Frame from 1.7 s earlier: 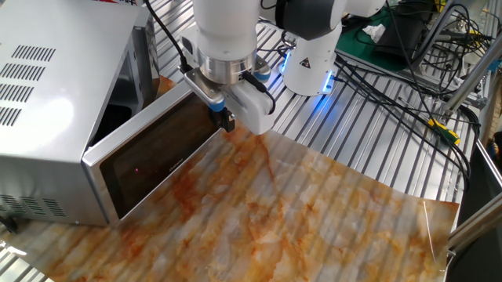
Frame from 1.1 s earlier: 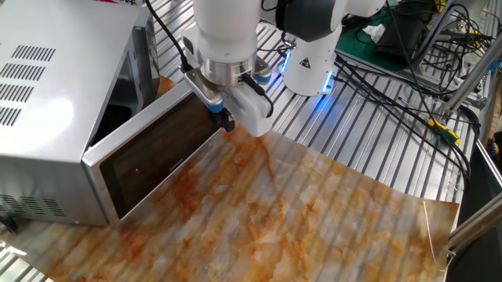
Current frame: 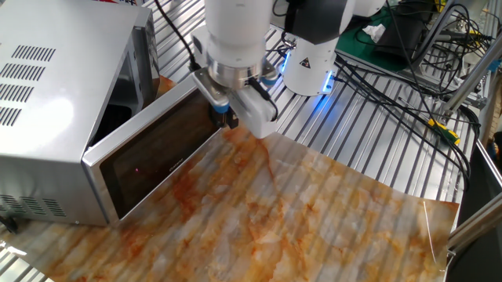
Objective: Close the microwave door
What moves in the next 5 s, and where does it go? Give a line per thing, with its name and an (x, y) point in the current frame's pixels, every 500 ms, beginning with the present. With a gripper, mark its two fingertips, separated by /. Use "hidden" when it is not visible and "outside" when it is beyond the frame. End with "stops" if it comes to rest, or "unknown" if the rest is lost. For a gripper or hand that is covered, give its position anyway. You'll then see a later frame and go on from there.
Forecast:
silver microwave door with dark window: (161, 142) (161, 142) (161, 142) (161, 142) (161, 142) (160, 141) (155, 139) (150, 136) (145, 134) (143, 133) (139, 131)
gripper: (232, 125)/(232, 125) (236, 123)/(236, 123) (239, 118)/(239, 118) (227, 102)/(227, 102) (221, 93)/(221, 93) (216, 85)/(216, 85) (210, 82)/(210, 82) (197, 77)/(197, 77) (187, 74)/(187, 74) (185, 74)/(185, 74) (177, 73)/(177, 73)

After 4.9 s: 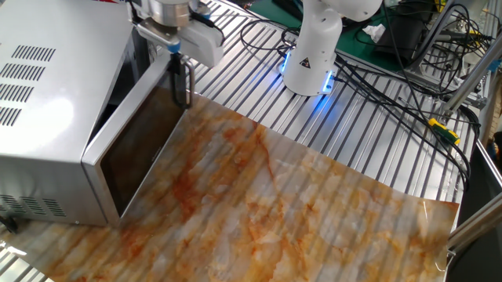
silver microwave door with dark window: (140, 131) (138, 130) (138, 130) (138, 130) (135, 129) (130, 126) (124, 124) stops
gripper: (178, 73)/(178, 73) (177, 73)/(177, 73) (177, 73)/(177, 73) (177, 73)/(177, 73) (171, 70)/(171, 70) (163, 70)/(163, 70) (150, 71)/(150, 71) (146, 73)/(146, 73) (148, 66)/(148, 66) (162, 65)/(162, 65) (166, 78)/(166, 78)

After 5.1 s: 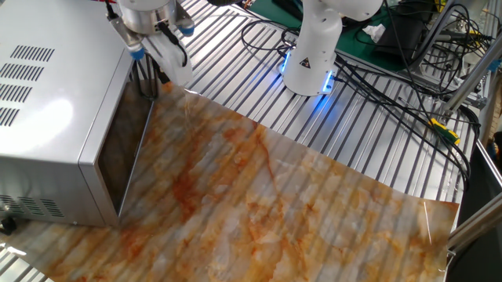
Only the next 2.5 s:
gripper: (164, 81)/(164, 81) (164, 82)/(164, 82) (164, 83)/(164, 83) (166, 83)/(166, 83) (190, 89)/(190, 89) (213, 95)/(213, 95)

